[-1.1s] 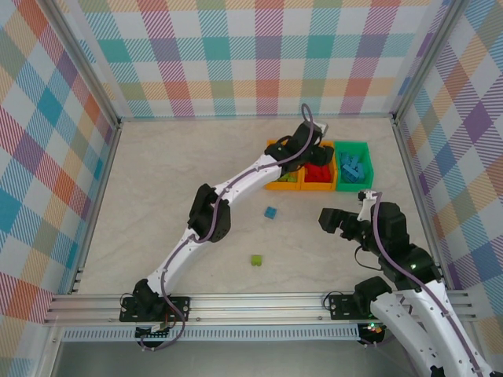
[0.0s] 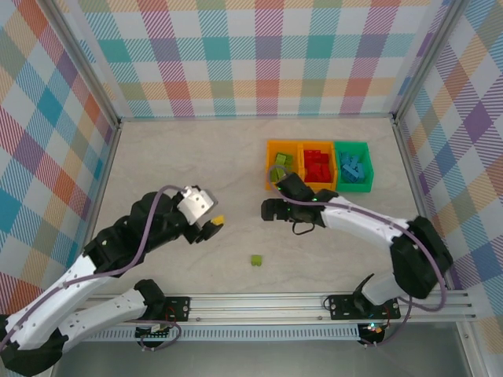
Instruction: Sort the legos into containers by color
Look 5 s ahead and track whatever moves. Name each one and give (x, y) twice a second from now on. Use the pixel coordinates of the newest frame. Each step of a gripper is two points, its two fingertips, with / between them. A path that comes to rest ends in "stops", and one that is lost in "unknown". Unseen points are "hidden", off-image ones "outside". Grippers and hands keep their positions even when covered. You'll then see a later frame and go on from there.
small lime green lego brick: (256, 260) (256, 260) (256, 260) (256, 260) (256, 260) (256, 260) (256, 260) (256, 260) (256, 260) (256, 261) (265, 227)
robot's left gripper: (206, 194)/(222, 215) (210, 217)/(220, 243) (214, 224)/(219, 255) (217, 231)/(220, 264) (221, 235)/(221, 269) (215, 216)/(226, 246) (215, 216)/(225, 246) (217, 229)/(218, 261) (220, 233)/(218, 265) stops
robot's right gripper: (267, 211)/(293, 211) (256, 209)/(280, 208) (267, 213)/(279, 214) (279, 215)/(285, 216) (342, 171)/(348, 173) (352, 159)/(358, 162) (350, 148)/(362, 154) (273, 241)/(285, 230) (259, 273)/(264, 254) (254, 268)/(255, 259) (260, 243)/(262, 237)

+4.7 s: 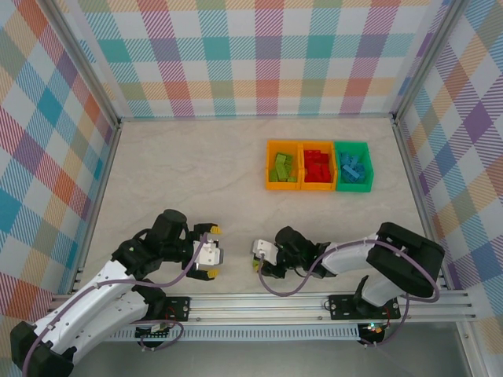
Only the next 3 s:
small blue lego brick: (358, 168) (358, 168) (358, 168) hidden hidden hidden (346, 170)
small lime green lego brick: (257, 263) (271, 203) (279, 174) (287, 171) (288, 170) (284, 169) (281, 167)
orange bin with green bricks: (283, 165) (283, 165) (283, 165) (283, 165) (281, 164) (277, 162) (273, 160)
orange bin with red bricks: (318, 166) (318, 166) (318, 166) (318, 166) (316, 165) (312, 165) (307, 164)
green bin with blue bricks: (354, 167) (354, 167) (354, 167) (354, 167) (351, 167) (347, 168) (343, 169)
robot's left gripper: (220, 235)/(218, 267) (220, 225)/(226, 257) (201, 198)/(223, 220) (193, 196)/(217, 215) (161, 191)/(192, 191) (153, 194)/(181, 192) (159, 191)/(185, 188)
robot's right gripper: (256, 267)/(257, 261) (267, 217)/(270, 212) (284, 160)/(289, 157) (281, 153)/(300, 146) (343, 170)/(370, 175) (344, 175)/(368, 181) (332, 186)/(356, 187)

